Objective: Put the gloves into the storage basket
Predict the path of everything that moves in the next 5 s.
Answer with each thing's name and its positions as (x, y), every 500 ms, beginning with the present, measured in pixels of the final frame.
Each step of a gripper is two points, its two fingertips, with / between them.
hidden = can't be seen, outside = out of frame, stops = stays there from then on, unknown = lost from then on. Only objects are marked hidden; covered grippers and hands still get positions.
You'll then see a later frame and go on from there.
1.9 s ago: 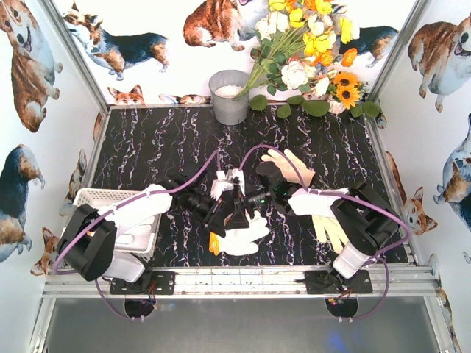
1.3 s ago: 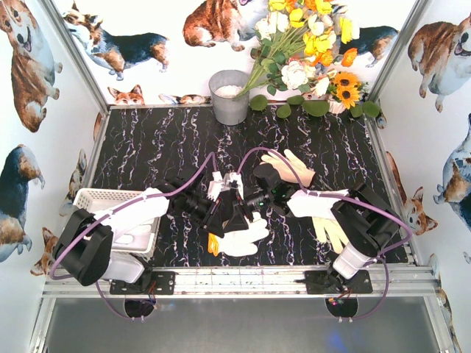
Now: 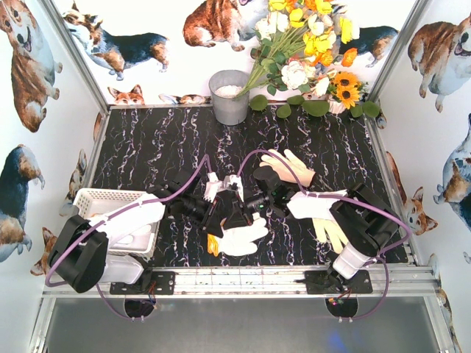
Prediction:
white gloves with orange cuffs: (237, 234) (240, 223) (247, 218) (248, 218) (248, 216) (249, 215) (247, 216) (228, 220) (183, 227) (159, 225) (150, 218)
robot's left gripper: (222, 235)/(223, 235) (225, 226)/(225, 226) (232, 217)/(236, 219) (224, 226)/(234, 226) (225, 224)/(233, 219) (229, 224)/(234, 220) (229, 221)/(230, 220) (209, 217)/(210, 216) (162, 222)/(164, 222) (138, 213)/(140, 212) (125, 207)/(126, 207)
robot's right gripper: (223, 227)/(223, 227) (234, 230)/(235, 227) (246, 220)/(250, 218) (251, 222)/(255, 221) (250, 219)/(254, 219) (250, 219)/(254, 219) (251, 218)/(255, 218) (260, 221)/(265, 220) (267, 213)/(272, 212) (271, 213)/(277, 212) (275, 211)/(281, 209)

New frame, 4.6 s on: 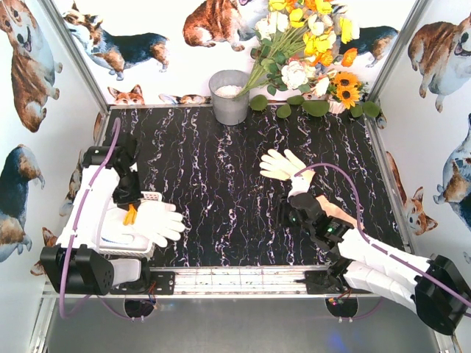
white gloves with orange cuffs: (155, 223) (148, 216) (141, 210) (135, 207) (129, 209) (121, 213) (115, 215) (110, 215) (107, 216) stops
robot's left gripper: (134, 211)/(135, 211) (124, 206)/(126, 205) (121, 201)/(122, 200) (111, 203)/(112, 202) (101, 211)/(102, 210) (94, 211)/(95, 211) (88, 212)/(89, 211) (84, 215)/(85, 214) (71, 222)/(86, 216) (78, 195)/(102, 185) (147, 151)/(174, 152)
robot's right gripper: (272, 212)/(277, 210) (276, 210)/(282, 209) (277, 211)/(284, 210) (277, 212)/(284, 211) (279, 212)/(285, 210) (281, 212)/(287, 211) (282, 213)/(289, 211) (285, 213)/(292, 211) (287, 212)/(296, 211) (287, 209)/(299, 208) (300, 190)/(311, 192)

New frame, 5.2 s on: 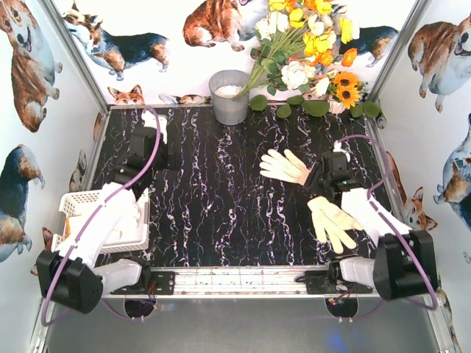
cream glove with red trim: (287, 168) (287, 168) (288, 169) (282, 175) (277, 187) (277, 189) (276, 189) (262, 200) (238, 209) (231, 210) (230, 210)
robot's left gripper: (149, 154)/(176, 156) (147, 161)/(173, 162) (149, 163)/(175, 165) (154, 165)/(179, 167) (210, 176)/(228, 181) (262, 190)/(270, 191) (273, 194)/(280, 194) (258, 205)/(265, 205) (231, 217)/(239, 218) (223, 194)/(241, 196) (158, 160)/(181, 159)
robot's right gripper: (306, 184)/(317, 188) (309, 171)/(314, 175) (312, 175)/(316, 178) (286, 196)/(290, 198) (293, 194)/(301, 198) (289, 205)/(295, 208) (288, 206)/(293, 208) (278, 219)/(278, 219) (258, 226)/(258, 226) (269, 212)/(278, 215) (309, 206)/(318, 209)

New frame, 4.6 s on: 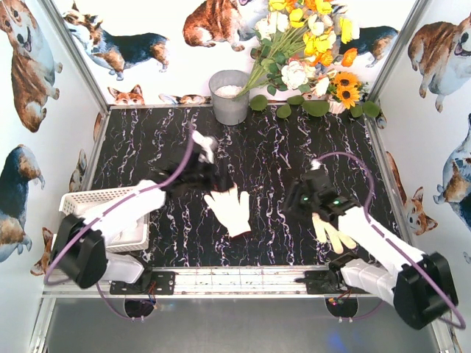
cream glove with red trim: (230, 210) (230, 210) (230, 210) (230, 210) (230, 210) (230, 210) (230, 210) (238, 217) (248, 225) (247, 223) (241, 216)
cream glove with red trim: (333, 223) (332, 223) (331, 223) (321, 219) (271, 220) (268, 225) (267, 224) (272, 215) (280, 204) (277, 202) (277, 193)
robot's left gripper: (214, 183)/(233, 185) (151, 162)/(175, 159) (148, 166)/(173, 165) (147, 166)/(172, 165) (152, 166)/(176, 165) (201, 182)/(217, 186) (240, 214)/(244, 215) (250, 226)/(253, 227) (250, 220)/(257, 222) (241, 223)/(247, 224) (232, 216)/(238, 217)
robot's right gripper: (280, 207)/(289, 210) (309, 205)/(319, 208) (308, 205)/(317, 207) (303, 198)/(304, 198) (247, 221)/(252, 218) (261, 222)/(270, 221) (269, 237)/(272, 238) (284, 218)/(286, 219) (291, 188)/(296, 189) (281, 217)/(286, 219) (285, 206)/(289, 207)

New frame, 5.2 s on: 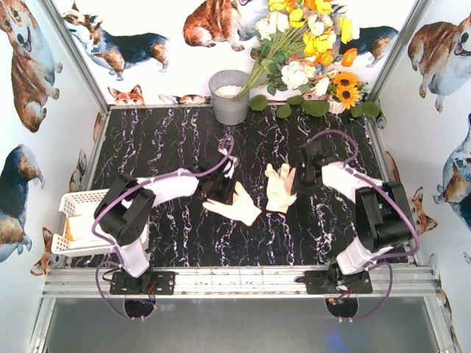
robot's left gripper: (225, 201)/(231, 203) (219, 190)/(233, 192) (221, 196)/(234, 194) (224, 195)/(235, 194) (234, 189)/(244, 189) (231, 178)/(247, 180) (260, 200)/(269, 199) (266, 203)/(273, 201) (270, 206)/(272, 205) (271, 204)/(271, 204) (268, 208)/(269, 208)
robot's right gripper: (292, 193)/(296, 195) (265, 195)/(271, 197) (253, 202)/(259, 204) (247, 209)/(250, 209) (243, 214)/(247, 215) (259, 203)/(268, 205) (285, 208)/(291, 211) (281, 210)/(286, 212) (278, 209)/(284, 212) (279, 213)/(289, 218) (272, 210)/(278, 214)

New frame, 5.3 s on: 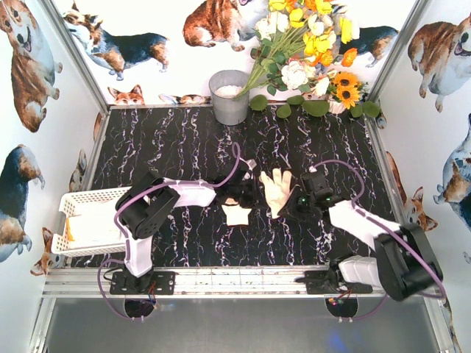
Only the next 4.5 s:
cream glove with red trim: (276, 191) (272, 177) (254, 157) (239, 150) (232, 168) (231, 178) (230, 186) (231, 194) stops
robot's left gripper: (268, 207)/(268, 207) (258, 184)/(265, 182) (213, 169)/(223, 166) (194, 166)/(205, 162) (195, 182)/(205, 178) (200, 194)/(211, 189) (209, 200)/(220, 196) (212, 209)/(223, 204) (222, 209)/(227, 207) (224, 211)/(228, 209)
robot's right gripper: (279, 213)/(281, 214) (274, 190)/(276, 190) (258, 164)/(260, 165) (238, 148)/(239, 149) (233, 179)/(234, 180) (233, 190)/(234, 191) (233, 200)/(234, 200) (234, 211)/(244, 214) (242, 205)/(250, 208) (240, 209)/(247, 212)

